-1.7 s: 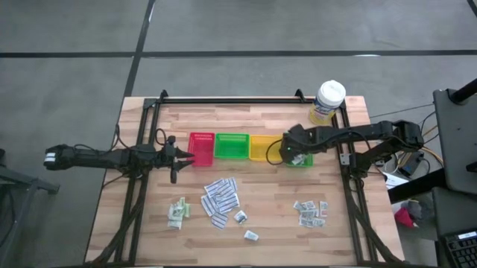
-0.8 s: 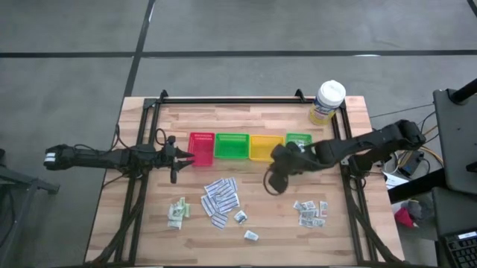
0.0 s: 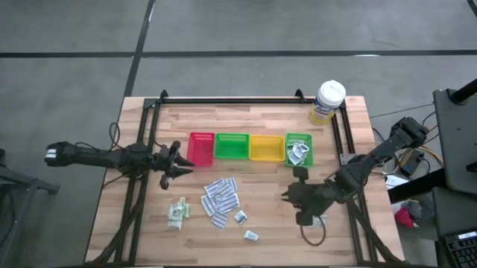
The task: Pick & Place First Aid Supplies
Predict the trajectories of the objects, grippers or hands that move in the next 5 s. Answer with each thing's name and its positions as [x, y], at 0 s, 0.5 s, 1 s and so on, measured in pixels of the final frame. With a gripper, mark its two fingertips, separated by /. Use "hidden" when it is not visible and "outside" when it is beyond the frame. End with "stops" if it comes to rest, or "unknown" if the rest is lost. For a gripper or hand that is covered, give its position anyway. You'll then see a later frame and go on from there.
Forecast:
robot's left gripper: [195, 166]/[194, 171] [204, 172]/[203, 178] [228, 189]/[228, 195] [237, 208]/[237, 214] [243, 214]/[244, 220] [247, 220]/[249, 225] [244, 218]/[247, 222] [244, 217]/[246, 222] [245, 220]/[246, 222] [253, 223]/[253, 223] [265, 225]/[265, 225]
robot's right gripper: [282, 199]/[282, 196] [291, 197]/[290, 194] [297, 192]/[296, 189] stops

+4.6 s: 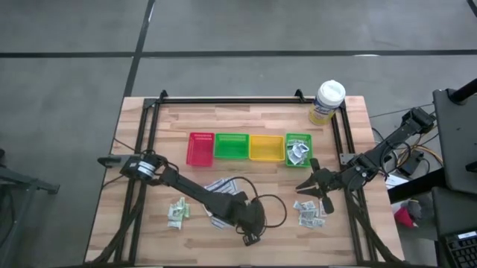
small white packet: hidden hidden hidden [279, 217] [279, 215] [280, 215] [280, 214] [279, 213] [281, 196] hidden hidden
robot's left gripper: [255, 222]/[255, 222] [266, 228]/[266, 228] [273, 229]/[273, 229] [276, 218]/[276, 218] [276, 217]/[276, 217] [277, 216]/[277, 216] [277, 215]/[277, 215] [279, 210]/[276, 216] [270, 191]/[267, 198] [258, 186]/[255, 194] [236, 177]/[234, 185]
robot's right gripper: [297, 192]/[296, 189] [295, 194]/[294, 191] [292, 202]/[290, 199] [287, 209]/[284, 201] [281, 214]/[278, 206] [279, 212]/[278, 209] [279, 211]/[279, 211] [280, 210]/[280, 210] [284, 195]/[284, 195] [292, 164]/[292, 164] [298, 145]/[298, 145]

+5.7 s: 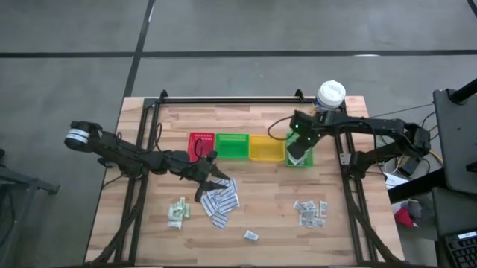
robot's left gripper: [230, 177]/[228, 185] [230, 179]/[228, 187] [230, 179]/[228, 187] [230, 180]/[228, 187] [230, 180]/[227, 187] [230, 180]/[227, 187] [229, 183]/[226, 190] [230, 191]/[229, 199] [242, 204]/[241, 212] [252, 220]/[250, 228] [259, 231]/[258, 239]
robot's right gripper: [298, 147]/[298, 147] [292, 148]/[292, 148] [297, 147]/[297, 147] [298, 148]/[299, 148] [303, 152]/[306, 150] [300, 145]/[302, 143] [296, 162]/[297, 160] [296, 180]/[296, 178] [302, 181]/[301, 178] stops

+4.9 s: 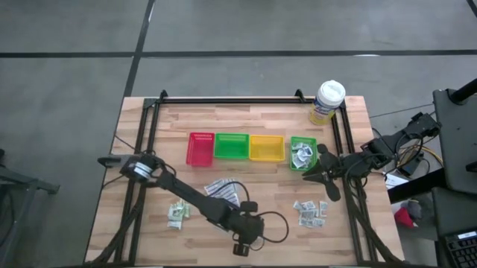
robot's left gripper: [259, 230]/[258, 238] [257, 233]/[257, 241] [255, 234]/[255, 242] [252, 236]/[251, 243] [251, 235]/[251, 242] [251, 236]/[251, 240] [256, 238]/[256, 239] [270, 217]/[270, 218] [281, 202]/[281, 203] [284, 197]/[284, 198] [287, 193]/[287, 194]
robot's right gripper: [303, 179]/[303, 176] [307, 176]/[306, 173] [307, 177]/[306, 174] [307, 177]/[306, 174] [307, 177]/[306, 174] [307, 177]/[306, 174] [306, 178]/[305, 175] [304, 196]/[302, 193] [297, 198]/[294, 191] [295, 196]/[292, 188] [294, 195]/[291, 187]

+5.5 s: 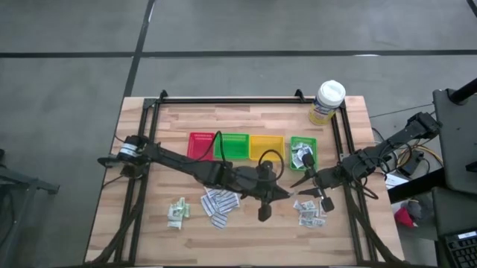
small white packet: [292, 194] [292, 192] [292, 191] [292, 191] [293, 192] [293, 193] [293, 193] [293, 193] [293, 192] [290, 183] [287, 173]
robot's left gripper: [288, 191]/[288, 191] [288, 189]/[288, 189] [289, 187]/[289, 188] [289, 188]/[289, 188] [289, 188]/[289, 188] [288, 189]/[288, 189] [289, 188]/[289, 188] [289, 189]/[289, 189] [288, 190]/[288, 191] [286, 187]/[285, 194] [283, 193]/[283, 201]
robot's right gripper: [293, 194]/[291, 189] [297, 201]/[293, 194] [297, 200]/[292, 191] [294, 196]/[291, 189] [291, 194]/[291, 193] [292, 196]/[292, 196] [292, 195]/[292, 195] [293, 196]/[293, 196] [291, 192]/[291, 192] [289, 187]/[289, 187] [287, 173]/[287, 173]

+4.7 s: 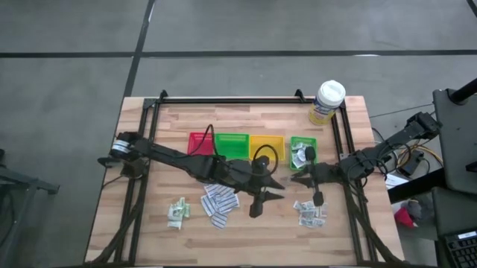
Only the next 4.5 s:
robot's left gripper: [282, 187]/[282, 195] [289, 191]/[288, 199] [288, 180]/[289, 188] [284, 171]/[285, 178] [279, 164]/[282, 172] [278, 161]/[280, 168] [275, 154]/[278, 161] [264, 152]/[267, 158] [247, 161]/[250, 167] [233, 164]/[237, 169]
robot's right gripper: [287, 179]/[287, 179] [286, 170]/[286, 170] [283, 172]/[283, 172] [283, 172]/[283, 172] [283, 174]/[283, 174] [284, 177]/[284, 177] [285, 178]/[285, 178] [286, 169]/[286, 169] [288, 173]/[288, 173] [288, 179]/[288, 175]

